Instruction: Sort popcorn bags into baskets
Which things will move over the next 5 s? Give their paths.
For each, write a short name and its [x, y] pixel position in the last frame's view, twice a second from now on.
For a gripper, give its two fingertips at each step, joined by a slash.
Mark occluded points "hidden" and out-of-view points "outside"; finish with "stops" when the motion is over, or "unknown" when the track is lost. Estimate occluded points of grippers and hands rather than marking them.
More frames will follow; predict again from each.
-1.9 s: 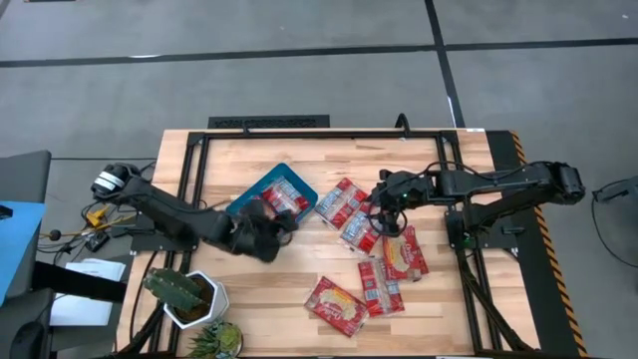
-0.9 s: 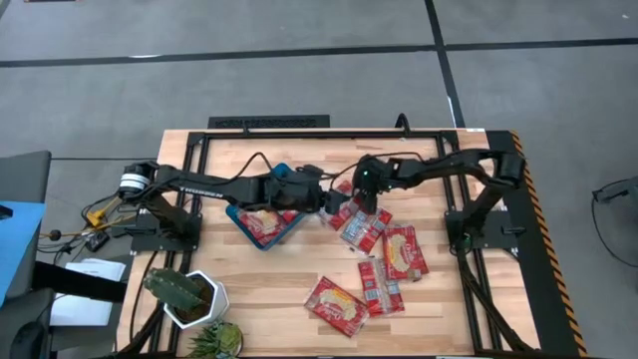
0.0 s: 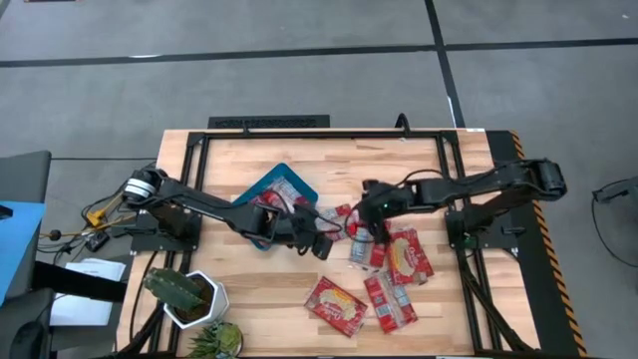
red popcorn bag: [332, 224] [325, 227] [327, 239] [331, 253] [333, 260] [335, 264] stops
red and yellow popcorn bag: [337, 306] [337, 306] [337, 307] [338, 309] [339, 312] [341, 317] stops
robot's left gripper: [321, 236]/[331, 242] [321, 258]/[330, 264] [320, 256]/[330, 262] [325, 240]/[335, 249] [326, 253]/[335, 264] [327, 258]/[328, 259] [340, 250]/[340, 250] [345, 256]/[347, 263] [329, 245]/[336, 263] [329, 251]/[334, 269] [328, 257]/[332, 274]
robot's right gripper: [355, 225]/[353, 210] [342, 215]/[341, 204] [346, 249]/[343, 240] [367, 241]/[365, 232] [377, 231]/[375, 223] [379, 230]/[378, 223] [383, 227]/[382, 220] [392, 230]/[390, 223] [372, 270]/[369, 263] [361, 286]/[358, 280] [354, 279]/[353, 275]

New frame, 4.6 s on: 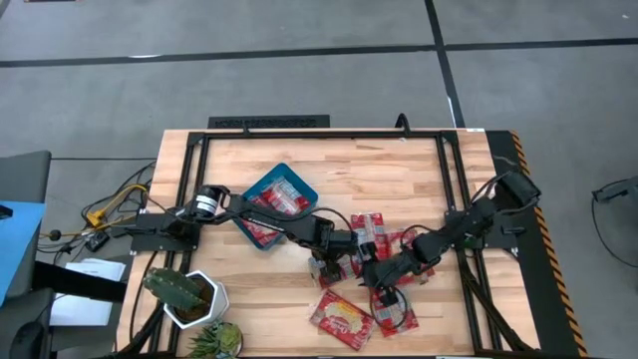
red popcorn bag: [336, 266] [338, 267] [336, 270] [335, 261] [323, 226] [293, 194] [279, 187] [282, 195] stops
robot's left gripper: [329, 252]/[333, 269] [329, 258]/[332, 274] [327, 271]/[328, 274] [331, 257]/[331, 257] [334, 234]/[334, 235] [290, 185]/[290, 185] [280, 193]/[280, 193] [282, 193]/[285, 192] [281, 193]/[296, 191] [282, 194]/[297, 195] [284, 207]/[299, 211]
robot's right gripper: [358, 285]/[356, 279] [353, 278]/[352, 274] [351, 274]/[350, 271] [363, 258]/[362, 256] [375, 238]/[375, 237] [377, 233]/[377, 232] [377, 233]/[377, 232] [378, 233]/[378, 232] [376, 246]/[375, 244] [356, 295]/[355, 294] [348, 327]/[347, 326]

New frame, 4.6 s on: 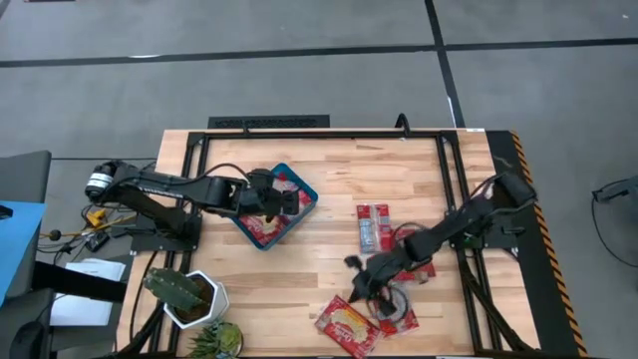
red and yellow popcorn bag: [348, 326] [339, 306] [336, 291] [340, 282] [344, 275] [345, 276] [345, 273] [339, 261] [277, 216] [258, 210] [259, 216]
robot's left gripper: [282, 196]/[298, 197] [285, 210]/[299, 214] [289, 230]/[303, 232] [299, 261]/[314, 261] [309, 266]/[323, 263] [322, 266]/[330, 263] [328, 263]/[329, 263] [335, 256]/[335, 256] [266, 203]/[266, 203] [246, 204]/[246, 204] [247, 210]/[248, 210]
robot's right gripper: [351, 305]/[350, 304] [345, 318]/[344, 318] [338, 275]/[338, 274] [342, 269]/[342, 268] [342, 275]/[342, 275] [343, 276]/[343, 275] [354, 270]/[354, 269] [379, 237]/[378, 236] [388, 223]/[388, 222] [381, 214]/[381, 214] [377, 217]/[377, 215]

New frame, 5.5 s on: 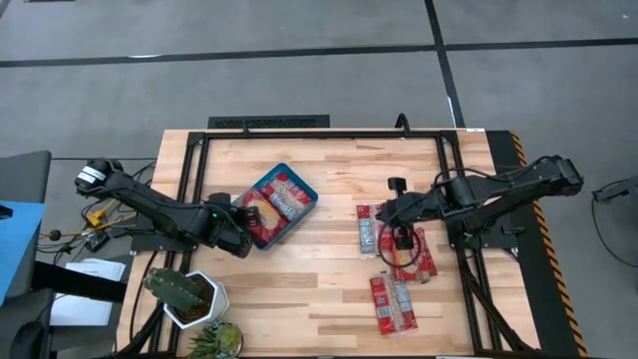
red popcorn bag: [374, 229] [374, 229] [374, 229] [363, 245] [350, 258] [343, 262] [341, 254] [318, 227] [295, 200] [277, 179] [280, 181]
robot's left gripper: [241, 213]/[250, 212] [260, 206]/[274, 204] [311, 226]/[323, 228] [326, 245]/[337, 243] [331, 249]/[342, 245] [332, 248]/[340, 246] [338, 243]/[338, 243] [358, 237]/[358, 237] [318, 190]/[318, 190] [276, 174]/[276, 174] [278, 175]/[278, 175]
robot's right gripper: [376, 218]/[376, 216] [373, 216]/[373, 215] [379, 228]/[379, 227] [368, 250]/[368, 249] [356, 260]/[355, 260] [345, 263]/[345, 262] [358, 252]/[358, 252] [379, 224]/[379, 223] [391, 213]/[391, 212] [387, 215]/[387, 213] [386, 216]/[386, 215]

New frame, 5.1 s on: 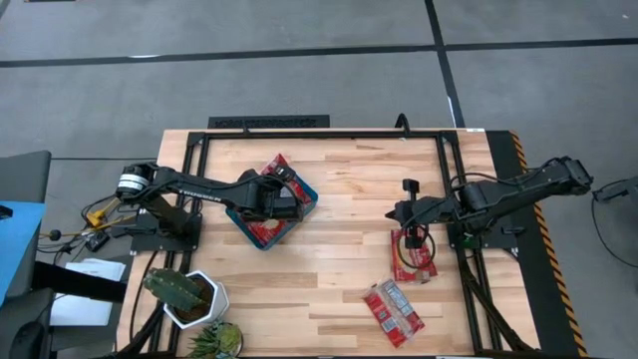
red popcorn bag: [280, 182] [282, 186] [284, 190] stops
red and yellow popcorn bag: [411, 255] [411, 255] [411, 255] [405, 256] [377, 257] [354, 259] [351, 262] [348, 264] [350, 262] [342, 241] [269, 204]
red popcorn bag: [414, 253] [414, 253] [414, 253] [409, 253] [386, 253] [366, 254] [363, 254] stops
robot's left gripper: [278, 175]/[278, 175] [275, 181]/[285, 175] [309, 188]/[320, 186] [309, 212]/[319, 212] [312, 232]/[324, 233] [323, 248]/[335, 246] [333, 257]/[343, 253] [337, 258]/[344, 255] [341, 255]/[341, 255] [334, 232]/[334, 232] [266, 200]/[266, 199]
robot's right gripper: [386, 216]/[386, 215] [385, 222]/[385, 219] [405, 239]/[405, 238] [414, 255]/[414, 254] [377, 258]/[377, 257] [358, 258]/[358, 257] [353, 261]/[353, 260] [350, 264]/[350, 263] [364, 254]/[364, 253] [375, 241]/[375, 240] [375, 240]/[375, 240]

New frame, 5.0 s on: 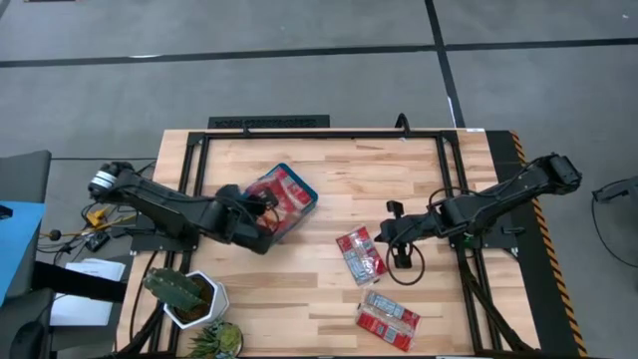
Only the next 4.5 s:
red and yellow popcorn bag: [269, 204] [264, 207] [263, 208] [264, 210] [263, 212] stops
red popcorn bag: [361, 255] [361, 255] [361, 255] [361, 255] [361, 255] [361, 255] [358, 256] [351, 257] [347, 262] [343, 266]
robot's left gripper: [266, 200]/[266, 199] [252, 202]/[253, 202] [257, 207]/[258, 207] [255, 208]/[256, 208] [246, 209]/[256, 203] [312, 236]/[319, 232] [335, 257]/[343, 253] [326, 254]/[335, 250] [325, 255]/[334, 252] [334, 258]/[335, 257]
robot's right gripper: [375, 240]/[375, 240] [375, 239]/[375, 238] [375, 240]/[375, 238] [376, 239]/[376, 238] [377, 240]/[376, 237] [379, 246]/[379, 244] [379, 258]/[379, 256] [368, 266]/[368, 264] [354, 269]/[354, 266] [354, 268]/[353, 266]

